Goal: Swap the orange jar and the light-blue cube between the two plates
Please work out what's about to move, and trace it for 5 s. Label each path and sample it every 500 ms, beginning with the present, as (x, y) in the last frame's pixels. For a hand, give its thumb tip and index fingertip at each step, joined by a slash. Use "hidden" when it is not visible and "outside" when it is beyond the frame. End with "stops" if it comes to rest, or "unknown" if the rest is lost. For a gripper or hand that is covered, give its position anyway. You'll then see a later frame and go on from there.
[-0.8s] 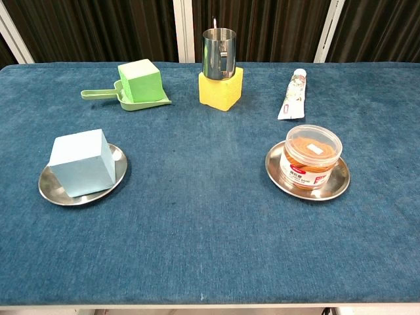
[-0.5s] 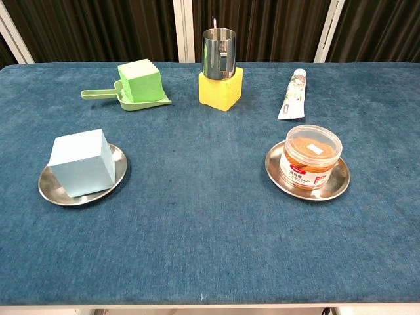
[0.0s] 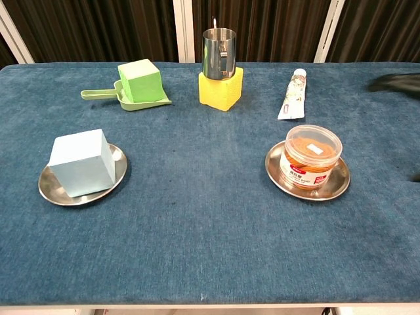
orange jar with clear lid: (310, 157) (309, 157) (244, 138) (202, 128) (197, 132) stops
light-blue cube: (83, 163) (83, 163) (83, 163) (83, 163) (83, 163) (83, 163) (82, 164) (117, 157) (176, 179) (198, 198) (198, 198)
left robot hand: outside outside outside outside outside outside (100, 184)/(113, 117) (139, 165)/(145, 125) (200, 189)/(205, 154) (241, 209)/(253, 126) (230, 136)/(227, 62)
right robot hand: (412, 179)/(367, 87) (321, 177)/(289, 128) (255, 156)/(230, 107) (220, 149)/(195, 90) (228, 157)/(196, 85) outside outside outside outside outside outside

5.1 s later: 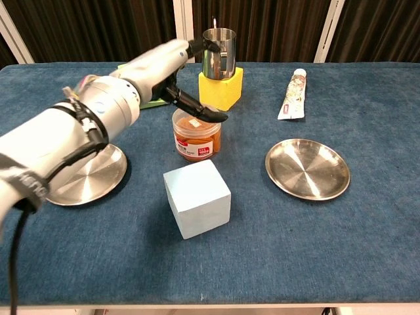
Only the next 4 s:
orange jar with clear lid: (197, 132) (196, 129) (162, 116) (93, 126) (85, 153) (85, 157) stops
light-blue cube: (198, 198) (198, 198) (198, 198) (198, 198) (198, 198) (198, 198) (199, 194) (227, 170) (312, 135)
left robot hand: (226, 117)/(219, 50) (213, 136)/(206, 80) (172, 138)/(168, 83) (103, 151)/(107, 92) (82, 178)/(100, 105) outside outside outside outside
right robot hand: outside outside outside outside outside (329, 229)/(266, 132) (229, 223)/(183, 146) (242, 189)/(217, 134) (324, 154)/(304, 102)

